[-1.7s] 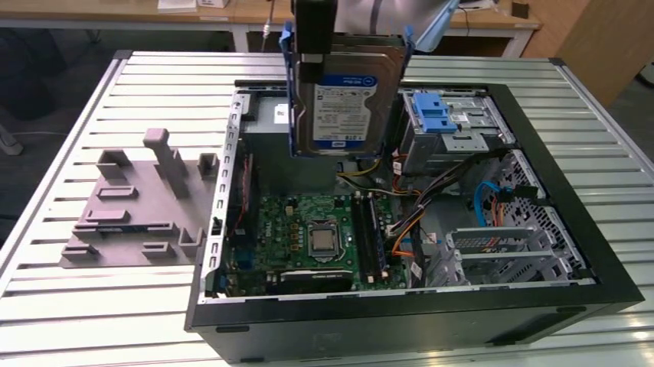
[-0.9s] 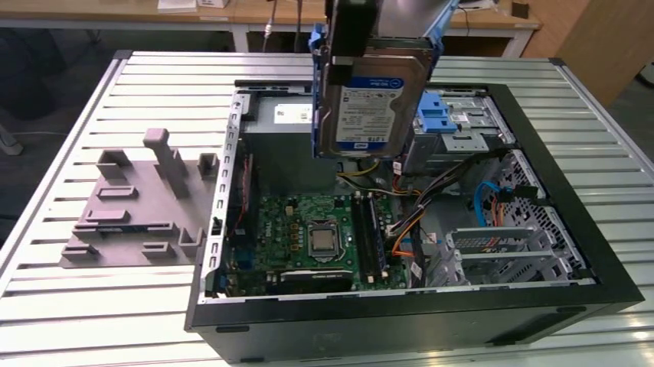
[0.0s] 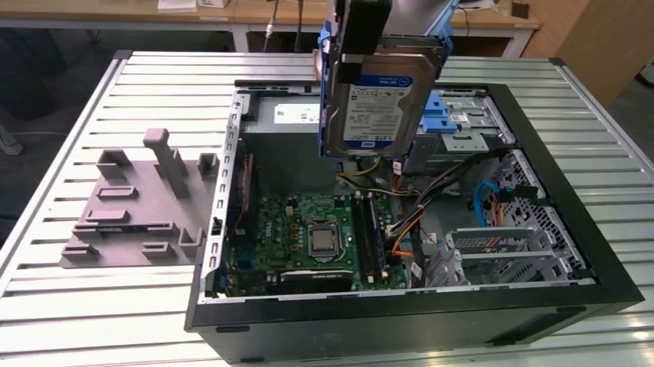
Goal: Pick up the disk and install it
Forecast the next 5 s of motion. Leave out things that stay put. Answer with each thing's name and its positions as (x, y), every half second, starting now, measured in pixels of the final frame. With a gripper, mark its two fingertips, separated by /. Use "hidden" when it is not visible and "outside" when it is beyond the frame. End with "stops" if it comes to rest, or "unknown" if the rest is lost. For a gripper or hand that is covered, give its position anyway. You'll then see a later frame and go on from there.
hard disk in blue caddy: (379, 96) (381, 97) (384, 98) (386, 99) (390, 101) (393, 102) (396, 104) (400, 107) (402, 112) (404, 118) (406, 124)
gripper: (347, 66)/(349, 82) (349, 67)/(351, 83) (351, 68)/(354, 84) (354, 69)/(357, 85) (357, 70)/(360, 86) (361, 71)/(364, 88) (364, 73)/(367, 90) (367, 76)/(371, 93) (369, 81)/(372, 98) (370, 84)/(373, 102) (372, 91)/(376, 110)

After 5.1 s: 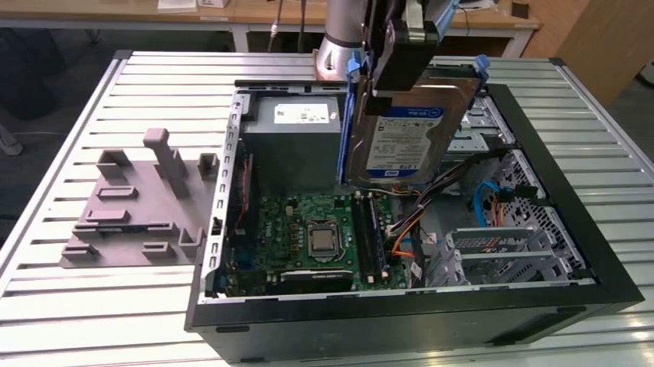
hard disk in blue caddy: (407, 125) (410, 130) (415, 134) (421, 138) (428, 145) (435, 151) (444, 154) (450, 159) (456, 164) (462, 168) (467, 172)
gripper: (373, 93)/(376, 112) (375, 100)/(379, 119) (380, 103)/(384, 122) (385, 107)/(390, 127) (390, 114)/(395, 135) (398, 119)/(403, 141) (408, 122)/(414, 144) (414, 127)/(420, 149) (419, 133)/(426, 156) (426, 136)/(434, 159) (431, 141)/(439, 165)

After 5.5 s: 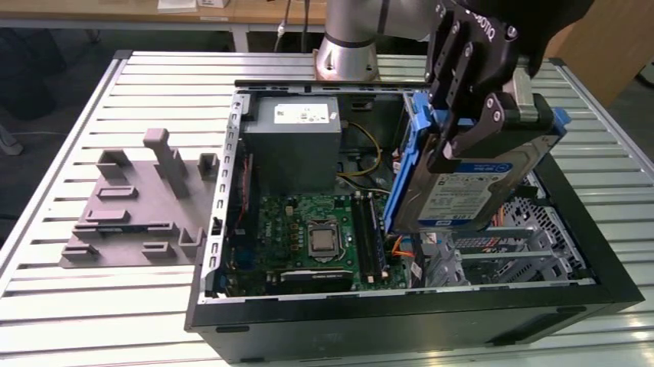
hard disk in blue caddy: (471, 175) (486, 178) (497, 181) (507, 184) (515, 186) (527, 186) (535, 186) (543, 187) (549, 188) stops
gripper: (434, 144)/(442, 167) (448, 147)/(457, 171) (459, 152)/(469, 176) (468, 155)/(478, 179) (480, 156)/(491, 180) (491, 156)/(502, 180) (502, 156)/(514, 180) (509, 157)/(522, 181) (516, 158)/(528, 182) stops

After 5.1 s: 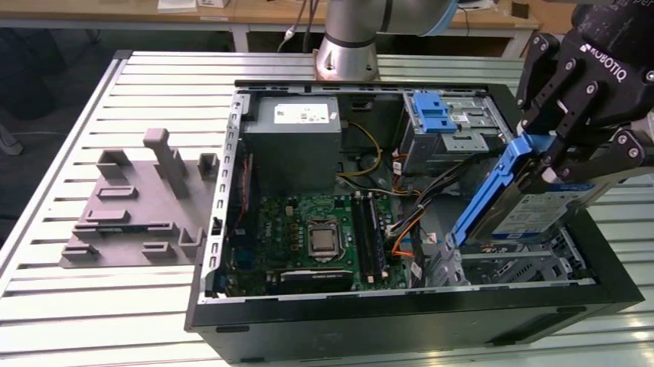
hard disk in blue caddy: (552, 192) (551, 195) (549, 198) (548, 201) (547, 203) (545, 206) (543, 208) (541, 211) (538, 214) (535, 217) (532, 220)
gripper: (518, 162)/(531, 186) (518, 166)/(531, 190) (517, 170)/(530, 194) (515, 173)/(528, 197) (513, 176)/(525, 200) (511, 179)/(523, 202) (509, 181)/(521, 205) (507, 184)/(519, 207) (505, 187)/(517, 210) (503, 189)/(514, 212) (501, 192)/(512, 215)

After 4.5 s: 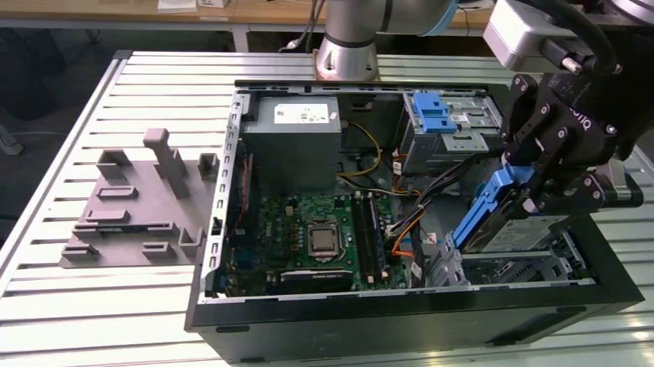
hard disk in blue caddy: (535, 217) (532, 220) (531, 222) (513, 238) (489, 259) stops
gripper: (503, 189)/(514, 212) (501, 192)/(512, 215) (500, 194)/(510, 217) (498, 196)/(509, 219) (495, 195)/(509, 224) (493, 194)/(509, 228) (494, 204)/(503, 224) (496, 213)/(498, 218) (495, 217)/(495, 218) stops

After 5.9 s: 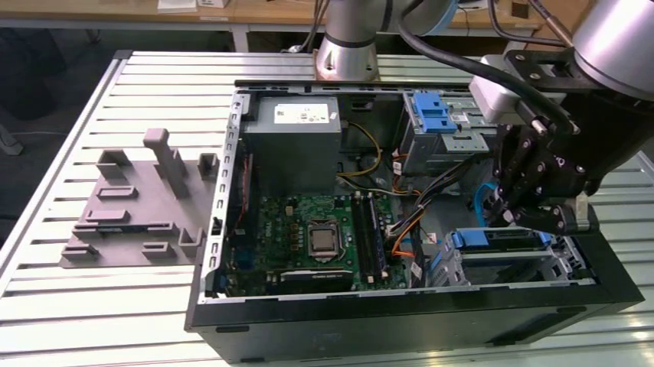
gripper: (498, 221)/(498, 221) (503, 220)/(503, 221) (508, 220)/(508, 220) (514, 220)/(514, 220) (521, 219)/(521, 220) (527, 219)/(527, 219) (531, 216)/(531, 217) (535, 212)/(535, 213) (538, 208)/(539, 208) (541, 203)/(542, 203) (543, 198)/(543, 198)

